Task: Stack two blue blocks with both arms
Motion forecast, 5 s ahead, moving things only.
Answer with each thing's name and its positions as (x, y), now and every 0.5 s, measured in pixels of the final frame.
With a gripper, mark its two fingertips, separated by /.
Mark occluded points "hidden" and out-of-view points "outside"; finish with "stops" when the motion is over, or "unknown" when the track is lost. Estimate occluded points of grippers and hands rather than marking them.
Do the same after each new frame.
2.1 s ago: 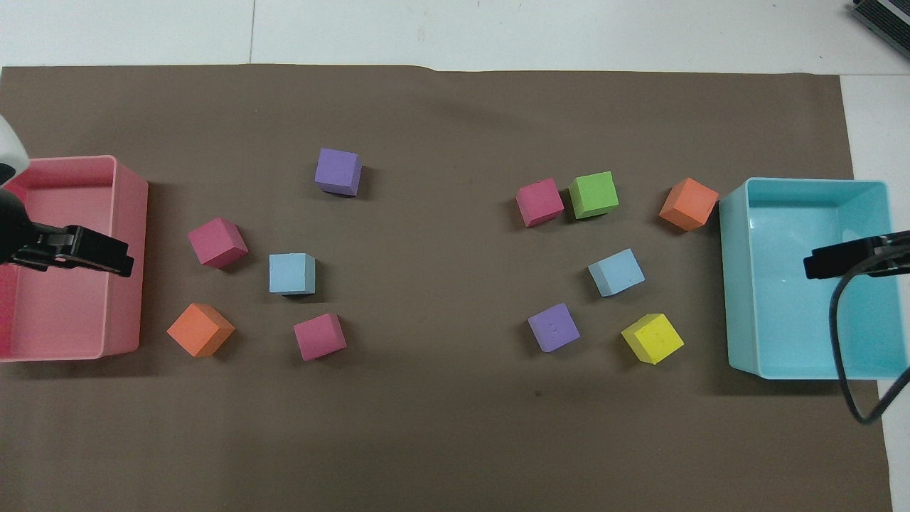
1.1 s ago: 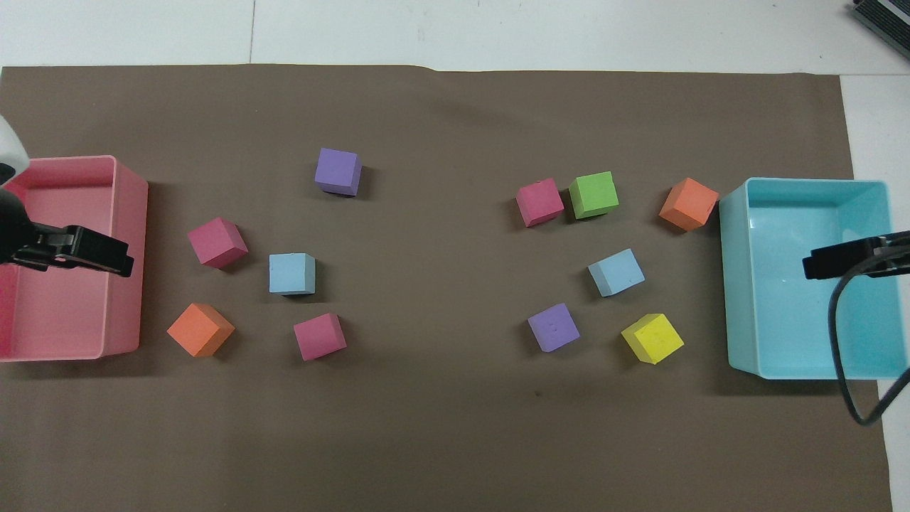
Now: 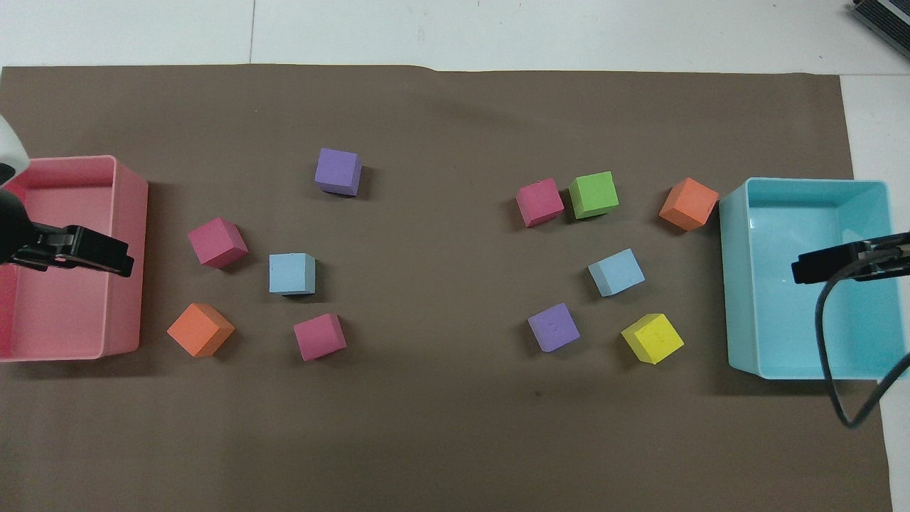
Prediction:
light blue block: (616, 272) (616, 272) (616, 272) (616, 272) (616, 272) (616, 272) (616, 272) (616, 272) (613, 267) (604, 258) (592, 255)
robot's right gripper: (883, 262)/(800, 272) (834, 253)/(759, 268) (760, 245)/(699, 269) (709, 240)/(659, 270) (669, 250)/(624, 278) (645, 253)/(605, 281) (634, 260)/(597, 288) (631, 263)/(596, 288) (624, 263)/(599, 281) (636, 249)/(606, 263) (613, 254)/(580, 266)

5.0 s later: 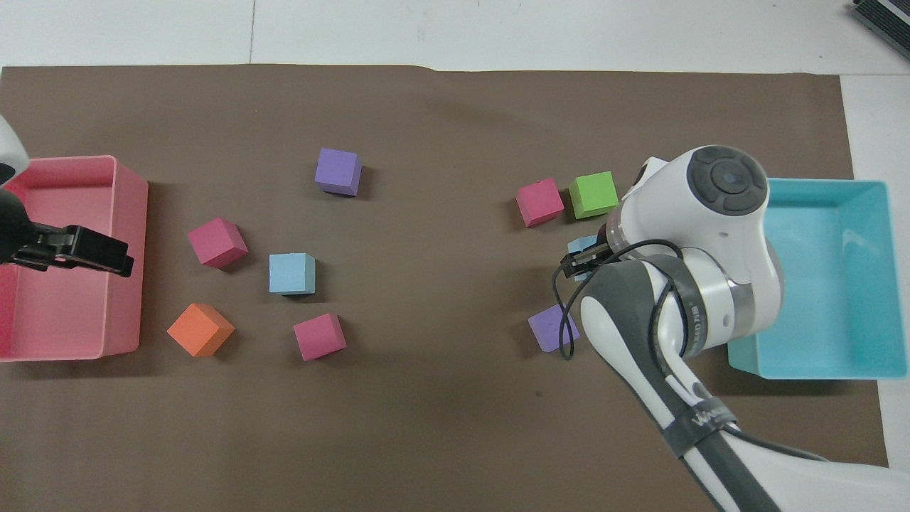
light blue block: (591, 255) (528, 261) hidden hidden hidden hidden hidden hidden (431, 259) stops
robot's left gripper: (121, 265)/(42, 261) (121, 265)/(42, 261) (121, 265)/(42, 261) (121, 265)/(42, 261) (121, 265)/(42, 261) (120, 265)/(41, 261) (120, 265)/(41, 261) (120, 265)/(41, 261) (123, 265)/(43, 261) (146, 259)/(69, 253) (199, 260)/(131, 252)
robot's right gripper: (611, 255)/(577, 266) (543, 261)/(510, 272) (487, 260)/(454, 269) (457, 259)/(425, 265) (448, 261)/(416, 268) (447, 259)/(415, 266) (449, 257)/(413, 266) (452, 244)/(403, 258) (464, 227)/(412, 238) (490, 220)/(437, 218) (496, 226)/(473, 224)

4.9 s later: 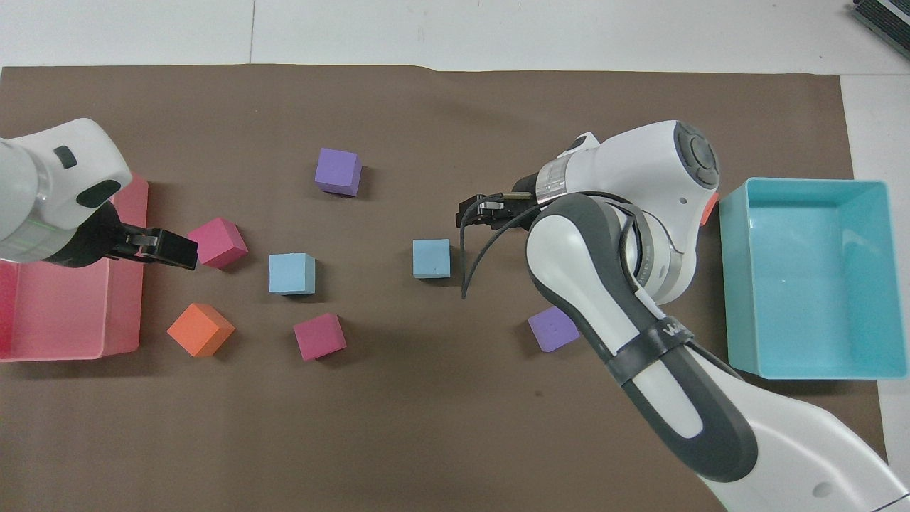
light blue block: (291, 273) (291, 273) (291, 273) (291, 273) (291, 273) (291, 273) (291, 273) (291, 273) (290, 271) (295, 256) (361, 241)
robot's left gripper: (185, 259)/(114, 250) (226, 272)/(163, 264) (278, 279)/(220, 274) (310, 277)/(257, 276) (316, 276)/(265, 276) (315, 274)/(266, 275) (313, 272)/(265, 272) (307, 272)/(274, 273) (305, 266)/(275, 266) (318, 251)/(286, 251) (374, 236)/(341, 238)
robot's right gripper: (493, 222)/(458, 220) (488, 243)/(488, 243) (477, 258)/(477, 258) (470, 259)/(470, 259) (466, 259)/(466, 259) (468, 258)/(468, 258) (466, 259)/(466, 259) (459, 258)/(459, 258) (460, 260)/(460, 260) (467, 262)/(466, 262) (471, 263)/(470, 263)

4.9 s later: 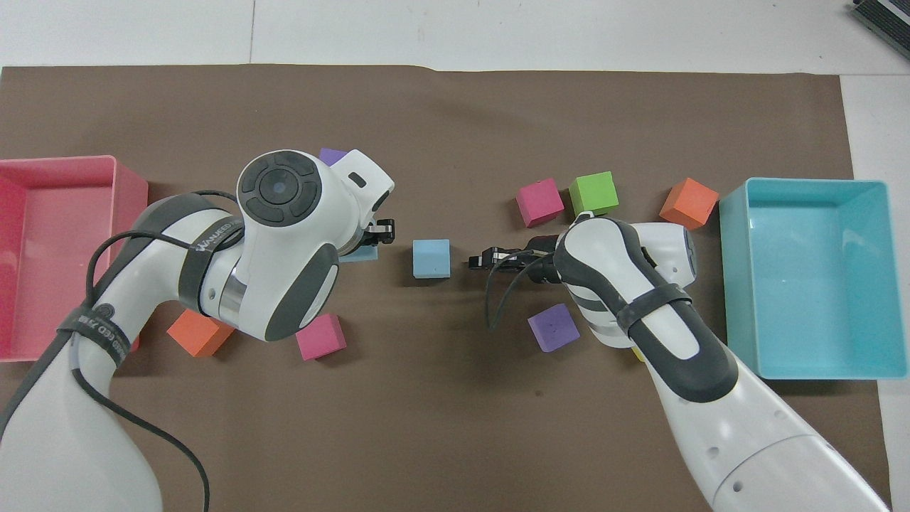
light blue block: (355, 240) (401, 242) (424, 250) (431, 252) stops
robot's left gripper: (369, 237)/(335, 239) (420, 241)/(387, 245) (442, 256)/(410, 259) (442, 255)/(410, 258) (443, 254)/(411, 257) (445, 250)/(414, 253) (454, 249)/(405, 253) (457, 247)/(404, 252) (443, 247)/(386, 253) (348, 283)/(286, 280) (261, 310)/(195, 297)
robot's right gripper: (471, 263)/(470, 263) (471, 263)/(470, 263) (471, 264)/(471, 264) (471, 264)/(471, 264) (471, 264)/(471, 264) (471, 264)/(471, 264) (471, 264)/(471, 264) (471, 264)/(471, 264) (485, 247)/(485, 247) (545, 223)/(537, 224) (636, 209)/(595, 224)

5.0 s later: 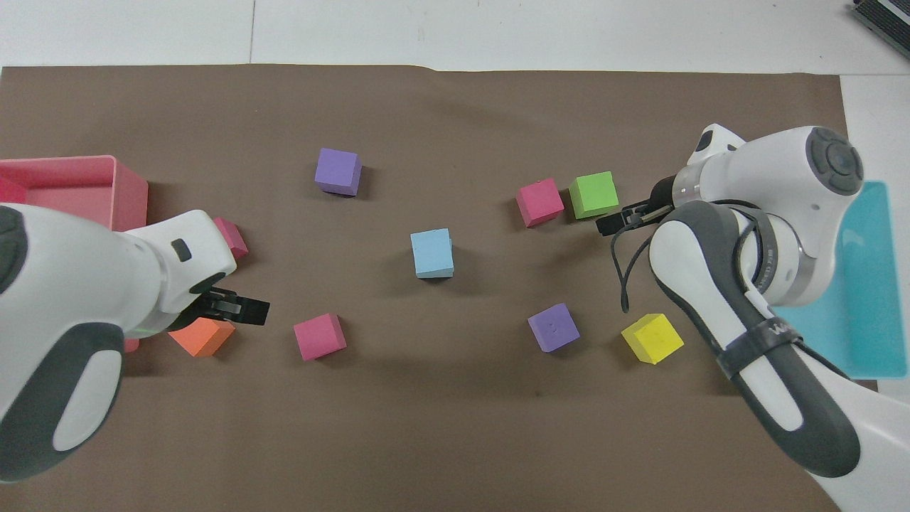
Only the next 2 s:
robot's left gripper: (258, 309)/(191, 296) (159, 267)/(83, 253) (136, 245)/(57, 233) (125, 248)/(45, 237) (122, 249)/(42, 239)
robot's right gripper: (640, 209)/(597, 224) (714, 201)/(663, 217) (757, 218)/(698, 216) (841, 235)/(777, 236) (889, 230)/(815, 229)

